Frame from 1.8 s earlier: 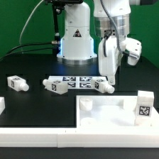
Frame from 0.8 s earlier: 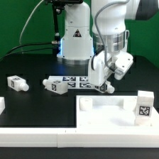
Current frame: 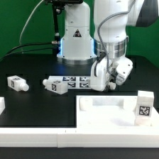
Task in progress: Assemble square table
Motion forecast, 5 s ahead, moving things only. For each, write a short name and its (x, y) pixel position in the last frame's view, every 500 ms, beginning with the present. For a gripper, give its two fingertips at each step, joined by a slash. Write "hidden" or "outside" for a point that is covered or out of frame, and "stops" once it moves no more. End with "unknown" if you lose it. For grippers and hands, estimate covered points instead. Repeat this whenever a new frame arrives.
white table leg: (104, 84) (118, 83) (122, 85) (122, 87) (117, 88) (117, 89) stops
gripper: (110, 85)/(107, 89) (126, 82)/(127, 87) (128, 83)/(135, 86) (126, 84)/(135, 86) (113, 86)/(122, 87) (105, 81)/(125, 83) (103, 78)/(126, 82) (108, 79)/(131, 85) (106, 84)/(131, 86) (105, 79)/(128, 81) (105, 77)/(129, 79)

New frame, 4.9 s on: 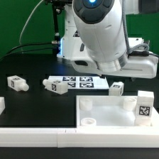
white table leg: (117, 89) (117, 89) (116, 89) (116, 89) (112, 83) (105, 71) (107, 70) (110, 73) (113, 75) (103, 83) (93, 91)
gripper: (106, 77)/(129, 79) (101, 85)/(123, 89) (102, 87)/(123, 92) (108, 88)/(121, 92) (107, 82)/(116, 84) (100, 70)/(110, 71) (97, 55)/(110, 55) (108, 58)/(120, 58) (107, 62)/(121, 61) (91, 72)/(106, 72) (87, 76)/(101, 77)

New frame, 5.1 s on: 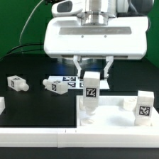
white table leg: (91, 93) (91, 97) (90, 101) (90, 105) (89, 106) (89, 106) (89, 106) (89, 106) (90, 106) (89, 106) (87, 107)
gripper: (84, 79)/(99, 80) (81, 86)/(96, 87) (85, 89)/(99, 90) (84, 92)/(98, 93) (70, 88)/(101, 89) (74, 89)/(107, 89) (76, 97)/(106, 97) (84, 97)/(97, 98) (88, 97)/(94, 101) (92, 96)/(98, 103) (83, 94)/(108, 100)

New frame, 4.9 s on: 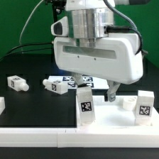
white table leg: (86, 107) (88, 107) (90, 107) (90, 107) (89, 107) (89, 107) (89, 107) (90, 108) (91, 108) (90, 109) (89, 109)
gripper: (84, 93)/(108, 100) (74, 98)/(107, 98) (83, 98)/(97, 99) (88, 97)/(95, 101) (90, 97)/(94, 102) (83, 96)/(110, 101) (79, 97)/(111, 98) (85, 97)/(99, 99) (91, 97)/(97, 102) (88, 96)/(95, 103) (78, 97)/(103, 102)

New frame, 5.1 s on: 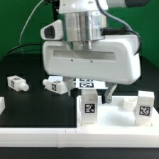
gripper: (76, 97)/(104, 102) (73, 100)/(103, 101) (81, 100)/(92, 102) (84, 99)/(84, 103) (84, 95)/(93, 105) (78, 97)/(103, 103) (79, 101)/(105, 102) (84, 100)/(93, 103) (89, 99)/(91, 104) (80, 99)/(102, 105) (78, 100)/(111, 102)

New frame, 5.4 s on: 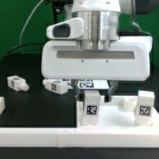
white table leg: (91, 110) (90, 110) (89, 110) (88, 110) stops
gripper: (83, 101)/(103, 101) (83, 99)/(94, 103) (87, 98)/(90, 103) (90, 98)/(86, 103) (91, 98)/(84, 103) (98, 78)/(85, 86) (97, 81)/(84, 89) (108, 73)/(104, 83) (109, 74)/(106, 83) (111, 77)/(112, 87) (104, 93)/(104, 101)

